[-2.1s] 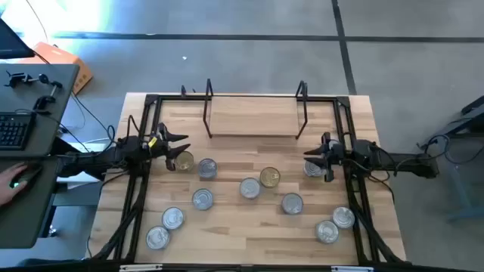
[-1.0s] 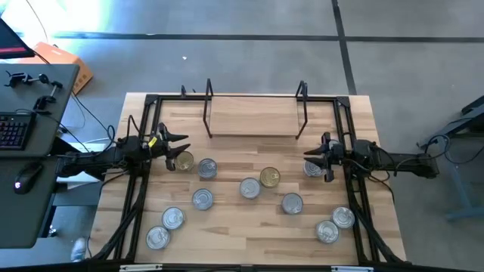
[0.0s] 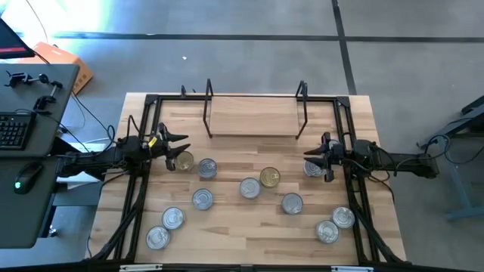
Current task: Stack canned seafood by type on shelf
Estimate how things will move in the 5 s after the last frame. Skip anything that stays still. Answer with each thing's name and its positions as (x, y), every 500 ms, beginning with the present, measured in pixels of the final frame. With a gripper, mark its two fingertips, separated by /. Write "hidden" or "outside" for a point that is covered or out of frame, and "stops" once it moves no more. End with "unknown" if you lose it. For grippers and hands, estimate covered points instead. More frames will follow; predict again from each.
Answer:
gold-lidded can: (270, 178) (270, 178) (270, 178) (270, 178) (270, 178) (270, 177) (268, 177) (266, 172) (266, 168) (269, 165) (270, 164)
robot's left gripper: (188, 137)/(190, 144) (188, 137)/(190, 144) (188, 137)/(190, 144) (186, 134)/(187, 140) (186, 134)/(187, 140) (183, 131)/(183, 137) (193, 141)/(193, 145) (196, 146)/(196, 151) stops
robot's right gripper: (304, 158)/(304, 154) (304, 158)/(304, 154) (305, 156)/(304, 153) (306, 158)/(304, 154) (291, 178)/(289, 168) (277, 192)/(273, 182) (265, 187)/(264, 179) (262, 180)/(262, 178) (265, 181)/(266, 173) (271, 171)/(271, 170) (271, 171)/(271, 171)

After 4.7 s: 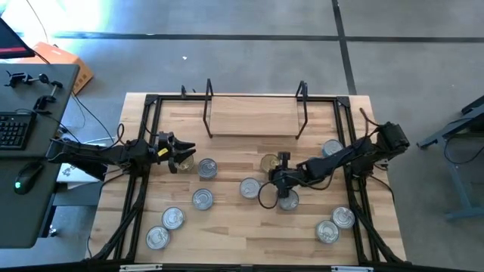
gold-lidded can: (270, 164) (270, 164) (271, 164) (268, 159) (269, 157) (268, 158) (265, 156) (263, 155) (263, 157) (261, 161) (262, 165)
robot's left gripper: (195, 145)/(196, 151) (196, 146)/(197, 151) (196, 146)/(197, 151) (197, 147)/(198, 152) (197, 147)/(198, 152) (197, 147)/(198, 152) (208, 152)/(208, 160) (245, 162)/(243, 169) (257, 156)/(253, 164) (258, 155)/(257, 161) (258, 159)/(258, 164)
robot's right gripper: (271, 174)/(271, 174) (270, 169)/(270, 169) (269, 174)/(270, 170) (269, 169)/(269, 168) (271, 166)/(271, 166) (269, 166)/(269, 166) (265, 163)/(265, 163) (262, 161)/(262, 161) (260, 163)/(260, 163) (259, 165)/(259, 164) (264, 177)/(264, 169)

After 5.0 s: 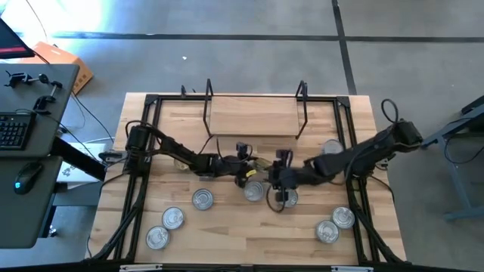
gold-lidded can: (262, 165) (263, 161) (263, 161) (263, 159) (264, 150) hidden hidden hidden hidden hidden (289, 108)
robot's left gripper: (258, 159)/(258, 164) (259, 154)/(259, 161) (259, 155)/(259, 161) (259, 155)/(259, 162) (232, 136)/(234, 144) (225, 141)/(229, 149) (228, 144)/(232, 152) (229, 145)/(233, 153) (231, 147)/(234, 155) (231, 147)/(234, 155) (238, 179)/(236, 189)
robot's right gripper: (264, 177)/(264, 169) (259, 181)/(259, 173) (261, 170)/(264, 157) (262, 169)/(263, 160) (263, 152)/(265, 146) (270, 130)/(272, 125) (278, 121)/(281, 112) (278, 119)/(285, 109) (281, 114)/(289, 105) (253, 125)/(260, 115) (256, 197)/(258, 183)

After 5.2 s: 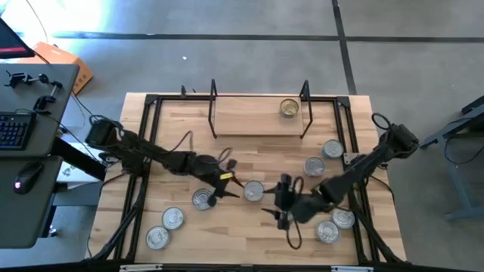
silver can: (253, 191) (256, 186) (259, 180) (262, 176) (266, 173) (270, 165) (257, 127) (261, 118) (261, 116) (259, 114) (260, 111)
robot's left gripper: (244, 189)/(240, 197) (251, 196)/(246, 200) (254, 187)/(254, 187) (262, 182)/(262, 182) (265, 177)/(265, 177) (237, 160)/(237, 160) (224, 168)/(224, 168) stops
robot's right gripper: (262, 207)/(264, 192) (269, 198)/(274, 184) (268, 196)/(273, 183) (267, 192)/(269, 177) (262, 183)/(265, 173) (271, 168)/(273, 163) (259, 130)/(260, 125) (260, 126)/(262, 117) (259, 120)/(262, 115) (258, 113)/(258, 113) (261, 108)/(261, 108)

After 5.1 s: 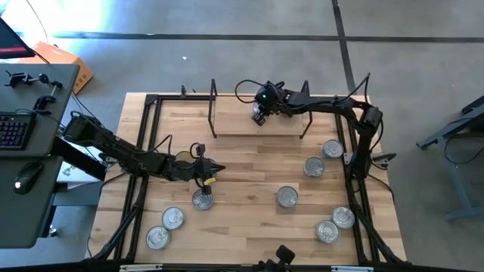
silver can: (207, 169) (207, 169) (207, 169) (207, 169) (207, 169) (207, 169) (215, 172) (227, 173) (231, 173) (234, 174) (235, 173)
robot's left gripper: (225, 167)/(225, 167) (225, 170)/(225, 170) (225, 169)/(225, 169) (222, 172)/(222, 172) (205, 195)/(205, 195) (211, 183)/(210, 190) (214, 175)/(214, 176) (226, 175)/(226, 175) (231, 175)/(231, 175) (236, 168)/(234, 179) (235, 165)/(233, 173)
robot's right gripper: (260, 107)/(260, 107) (259, 109)/(259, 108) (258, 109)/(258, 109) (244, 112)/(244, 112) (238, 188)/(238, 188) (239, 185)/(239, 185) (239, 187)/(239, 187) (240, 186)/(237, 175) (235, 177)/(234, 170) stops

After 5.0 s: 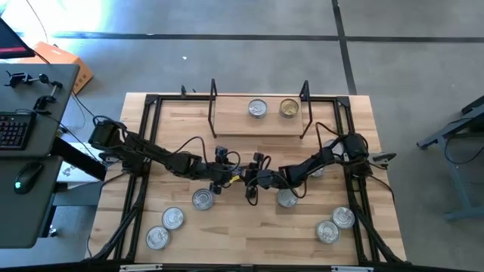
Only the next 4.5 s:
silver can: (235, 173) (237, 155) (235, 119) (234, 122) (233, 123) (232, 119) (231, 116) (229, 117) (229, 118) (226, 114)
robot's left gripper: (235, 165)/(233, 173) (238, 149)/(238, 154) (233, 113)/(234, 120) (234, 116)/(234, 127) (230, 116)/(231, 129) (233, 119)/(233, 129) (232, 112)/(233, 120) (234, 111)/(235, 118) (233, 118)/(233, 119) (230, 114)/(230, 114)
robot's right gripper: (237, 174)/(238, 169) (255, 174)/(260, 160) (263, 175)/(271, 163) (262, 174)/(270, 162) stops

